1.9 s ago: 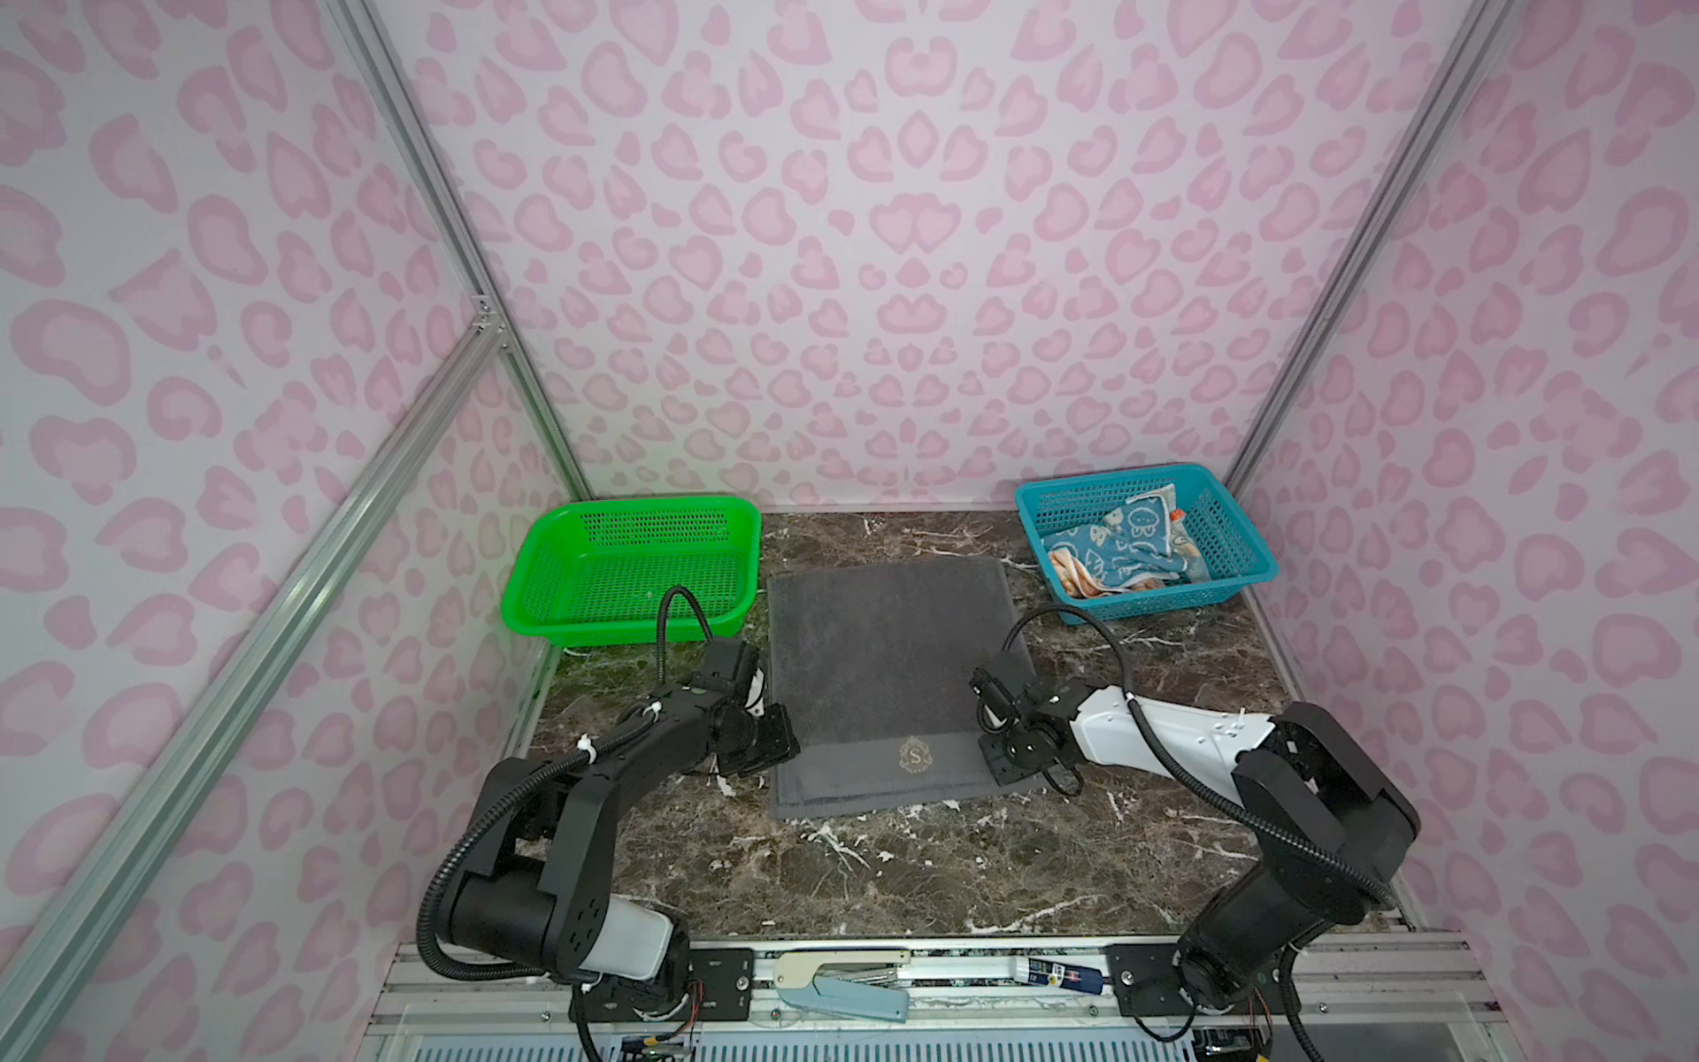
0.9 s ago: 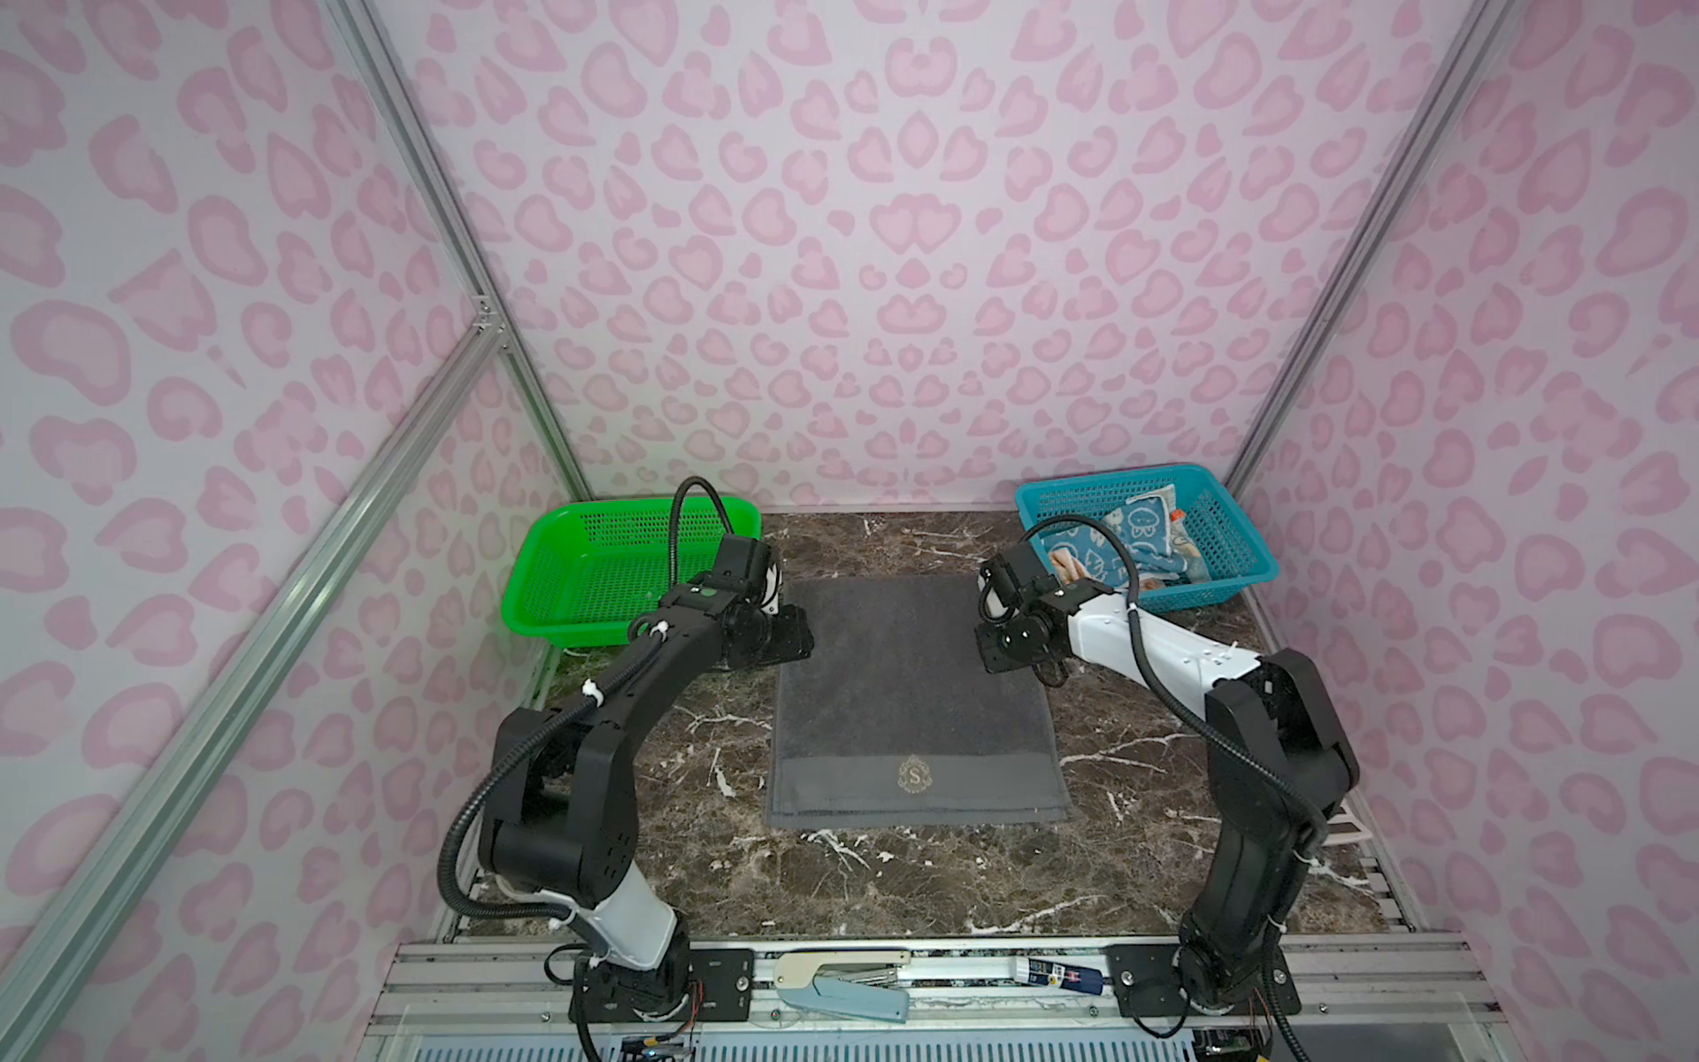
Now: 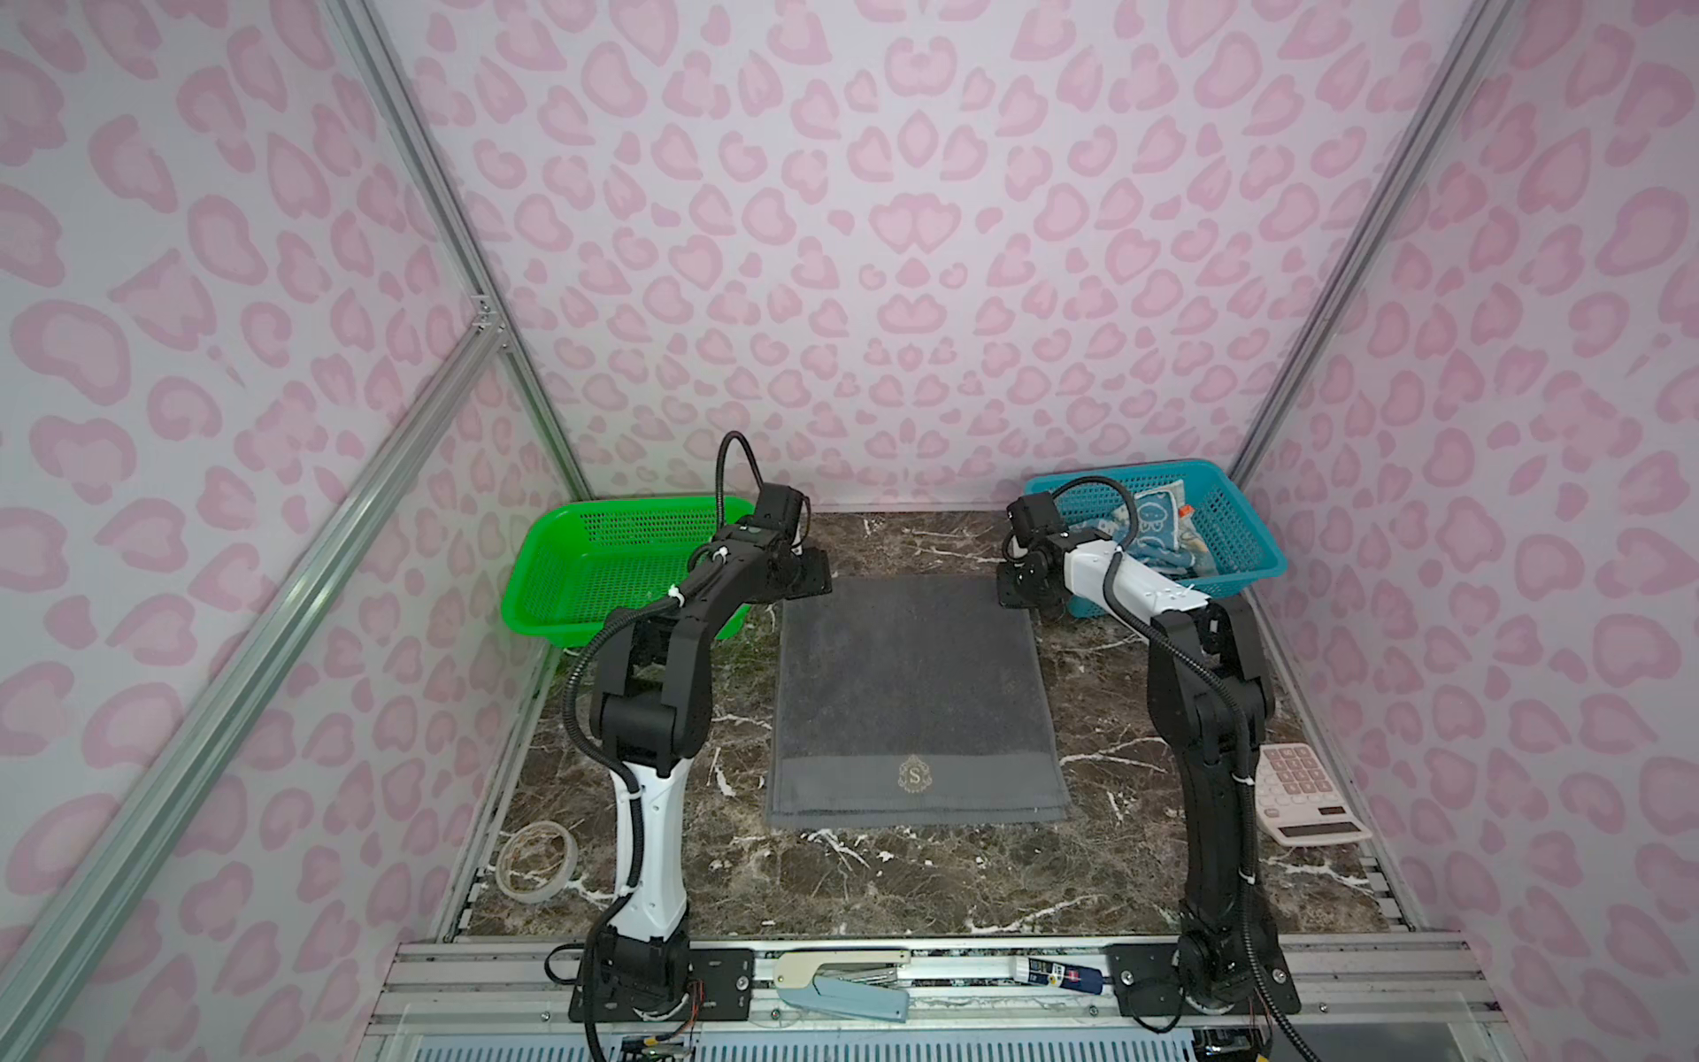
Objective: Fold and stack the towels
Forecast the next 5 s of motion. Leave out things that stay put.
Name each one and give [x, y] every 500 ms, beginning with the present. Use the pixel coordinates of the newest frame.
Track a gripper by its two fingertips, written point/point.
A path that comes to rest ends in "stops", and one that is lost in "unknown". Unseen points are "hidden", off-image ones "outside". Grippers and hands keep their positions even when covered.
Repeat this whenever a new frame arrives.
gray towel: [913, 698] [913, 698] [913, 698] [913, 698] [918, 701] [918, 696] [918, 712] [918, 742] stops
robot's left gripper: [788, 584]/[824, 577] [784, 582]/[820, 576] [788, 595]/[818, 589] [806, 591]/[806, 591] [815, 590]/[815, 590] [816, 574]/[817, 574] [807, 617]/[807, 616] [796, 675]/[796, 675] [769, 738]/[795, 732] [785, 687]/[814, 680] [813, 755]/[821, 753]
robot's right gripper: [1006, 595]/[1031, 595] [996, 585]/[1021, 585] [996, 589]/[1008, 589] [1003, 588]/[1005, 588] [1009, 578]/[1011, 578] [1016, 597]/[1017, 597] [1021, 633]/[1022, 633] [1027, 698]/[1029, 697] [1034, 754]/[1062, 746] [1019, 719]/[1053, 712] [986, 784]/[1013, 777]

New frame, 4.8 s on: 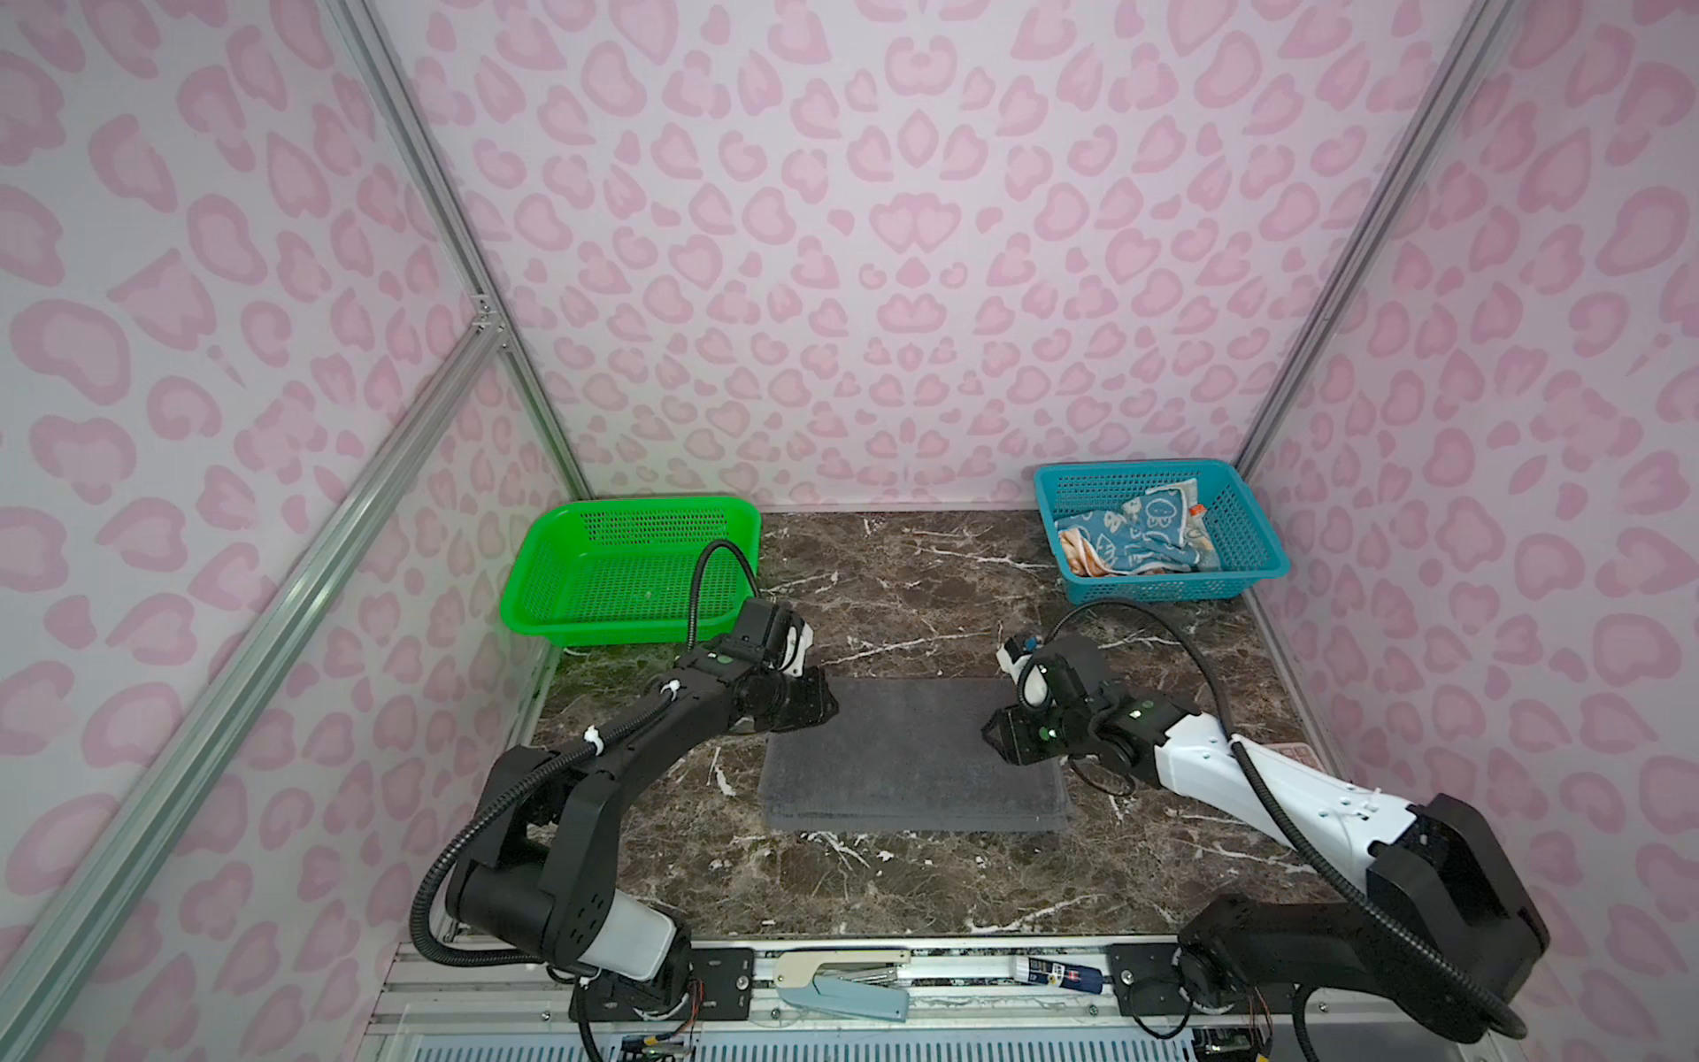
gray towel: [913, 754] [913, 754] [913, 754] [911, 754] [910, 754] [910, 756] [912, 758] [916, 759] [920, 758] [895, 727] [838, 647]
robot's left gripper: [822, 708]/[835, 705] [802, 779]/[807, 777] [795, 792]/[797, 792] [759, 727]/[800, 714] [699, 726]/[752, 692] [702, 746]/[752, 710] [735, 773]/[777, 733] [775, 771]/[809, 731] [796, 759]/[816, 736] [808, 701]/[810, 700] [784, 565]/[787, 564]
robot's right gripper: [983, 735]/[1011, 728] [1006, 803]/[1033, 797] [1018, 799]/[1050, 795] [944, 785]/[987, 748] [852, 829]/[874, 761] [832, 836]/[843, 779] [841, 798]/[842, 796] [841, 789]/[843, 786] [840, 786]/[842, 780] [848, 779]/[886, 720] [875, 745]/[923, 692]

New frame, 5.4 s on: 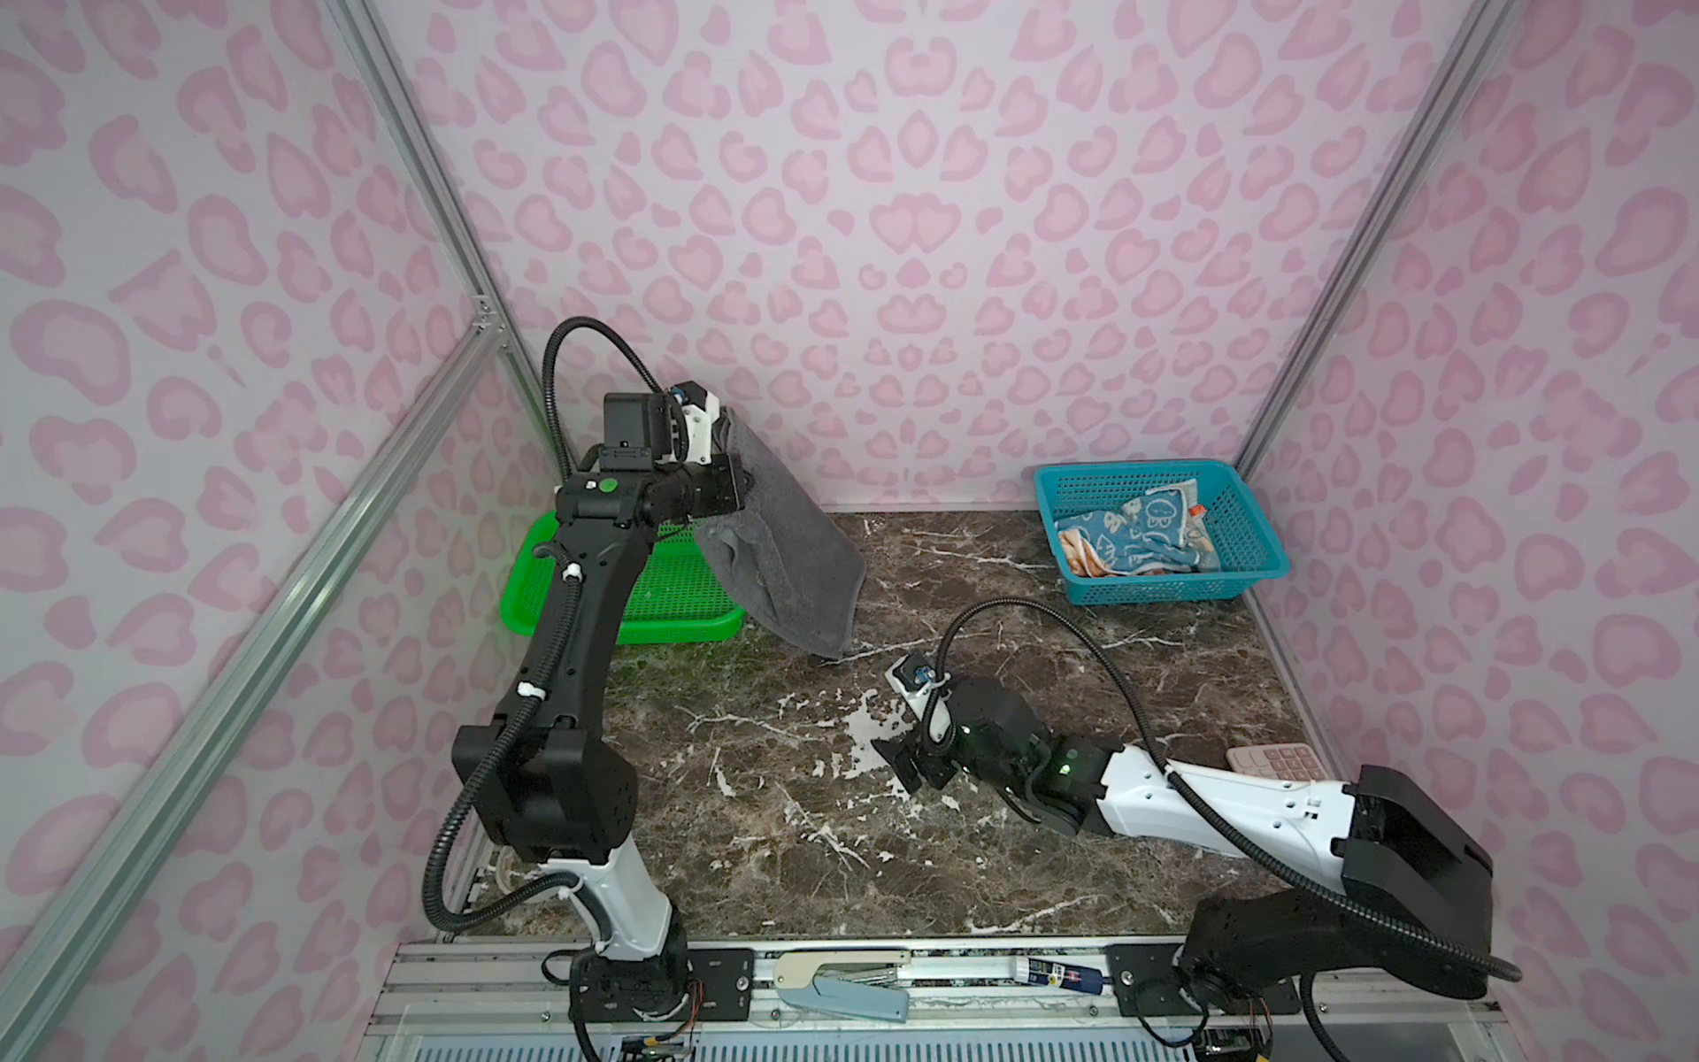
gray towel: [778, 544] [714, 539] [682, 539] [676, 559] [672, 566] [656, 570] [641, 577] stops
robot's left gripper: [746, 481]/[749, 481] [665, 462]/[668, 462] [587, 468]/[590, 467] [567, 517]/[570, 517] [568, 540]/[571, 539] [557, 537]/[559, 536] [538, 545]/[580, 534] [558, 546]/[610, 535] [571, 564]/[617, 556] [583, 585]/[627, 576] [587, 591]/[632, 582]
robot's right gripper: [874, 742]/[923, 691] [861, 746]/[908, 692] [859, 744]/[906, 690] [853, 743]/[900, 690] [851, 743]/[898, 691] stops

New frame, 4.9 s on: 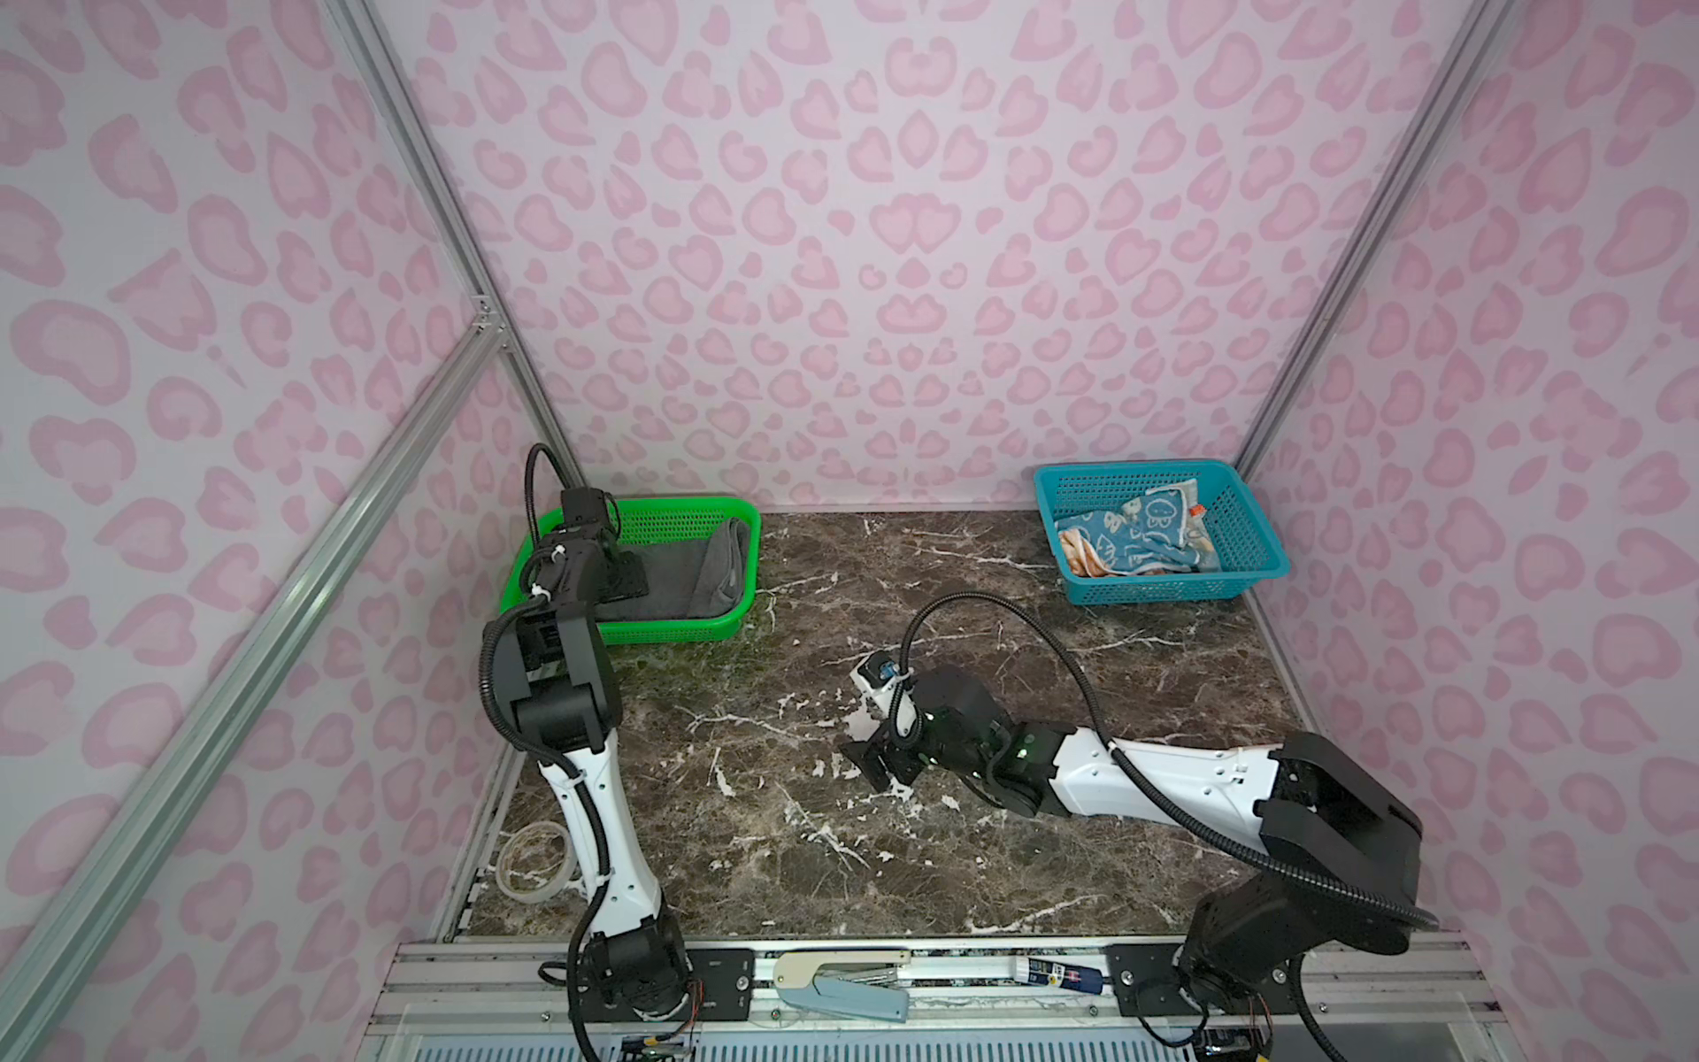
robot's left gripper: [585, 592]/[631, 582] [588, 584]/[630, 575] [590, 550]/[590, 550] [626, 568]/[626, 568] [637, 547]/[637, 547] [589, 577]/[589, 577] [547, 581]/[547, 581] [602, 543]/[612, 539] [681, 577]/[721, 570] [766, 632]/[813, 629] [798, 645]/[845, 643]
robot's right gripper: [841, 747]/[886, 695] [839, 748]/[883, 696] [839, 748]/[883, 696] [839, 748]/[883, 696] [844, 742]/[889, 692] [856, 734]/[901, 687] [856, 730]/[900, 684] [879, 687]/[928, 648] [1002, 589]/[1067, 573] [1100, 531]/[1150, 539] [1086, 535]/[1125, 545]

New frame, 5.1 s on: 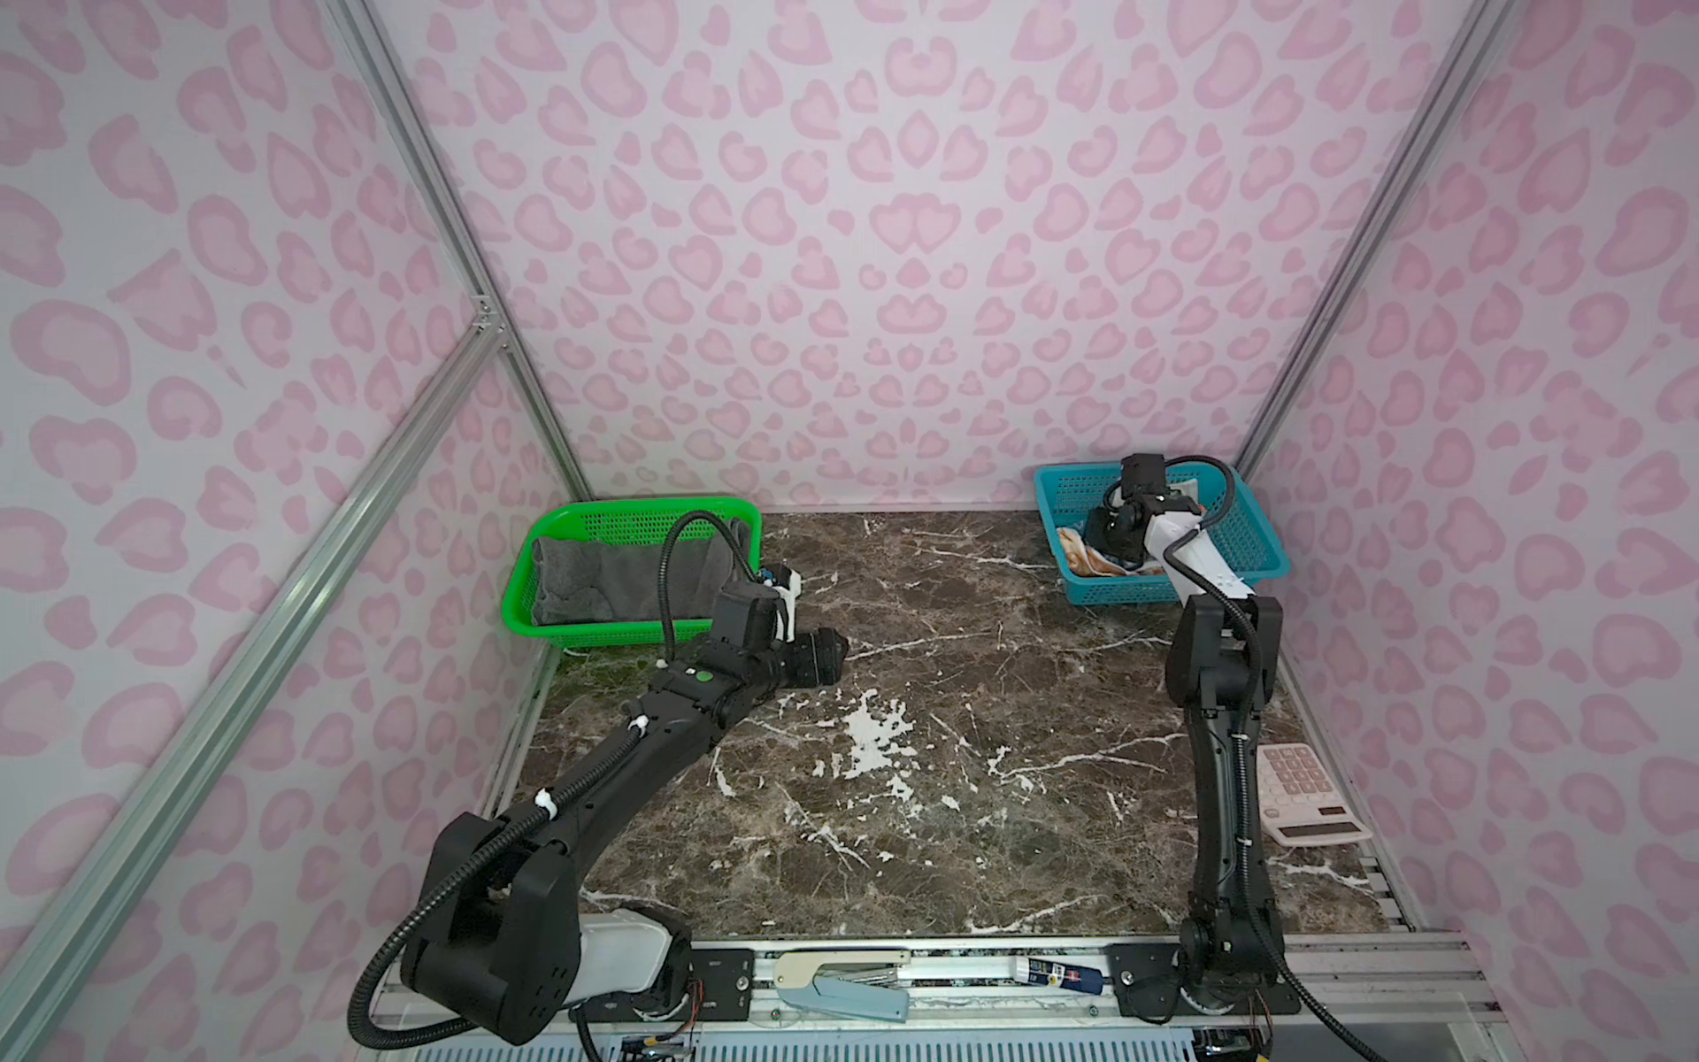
blue rabbit-print towel: [1144, 531] [1132, 523] [1119, 515] [1107, 507] [963, 645] [928, 701] [926, 701] [925, 701] [925, 684] [935, 649] [935, 636]
robot's left gripper: [796, 645]/[844, 643] [801, 641]/[848, 639] [812, 635]/[858, 634] [813, 611]/[860, 612] [791, 598]/[841, 602] [797, 648]/[845, 649] [804, 721]/[849, 719] [829, 731]/[868, 727] [848, 731]/[848, 731] [860, 616]/[860, 616] [844, 605]/[846, 606]
robot's right gripper: [1086, 537]/[1116, 545] [1128, 530]/[1129, 531] [1151, 513]/[1154, 514] [1099, 481]/[1101, 481] [986, 588]/[987, 588] [983, 636]/[1025, 631] [967, 738]/[1003, 716] [964, 752]/[991, 740] [978, 731]/[980, 730] [1007, 625]/[1009, 624] [1062, 610]/[1064, 609]

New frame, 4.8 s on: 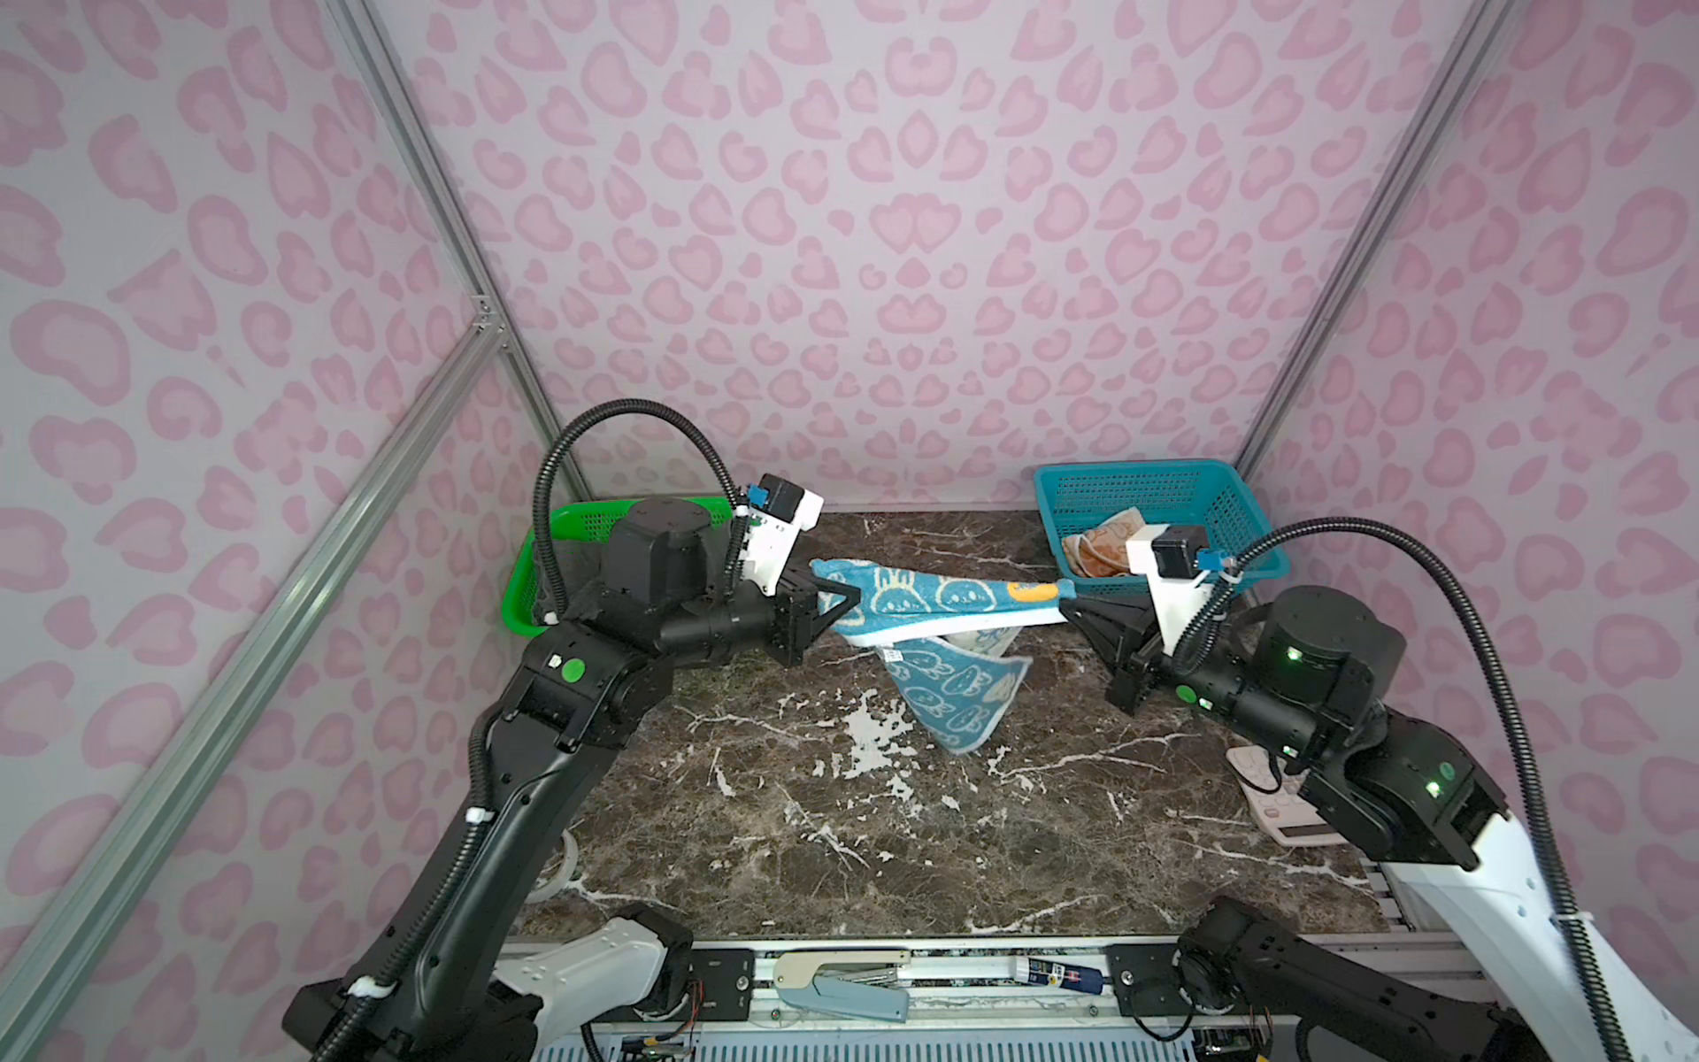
blue rabbit-print towel: [948, 635] [915, 639] [889, 640] [878, 657] [874, 684] stops
robot's left gripper: [847, 597]/[848, 598] [863, 599]/[865, 600] [862, 534]/[862, 534] [835, 565]/[837, 564] [820, 627]/[823, 627] [806, 679]/[811, 678] [787, 688]/[810, 683] [796, 733]/[825, 725] [820, 737]/[825, 736] [816, 664]/[816, 664] [804, 674]/[804, 674]
robot's right gripper: [1063, 600]/[1065, 598] [1046, 591]/[1048, 590] [1028, 529]/[1030, 528] [977, 583]/[978, 582] [970, 654]/[971, 653] [965, 722]/[966, 722] [952, 748]/[963, 748] [947, 751]/[965, 751] [952, 748]/[964, 748] [946, 700]/[948, 700] [933, 714]/[934, 714]

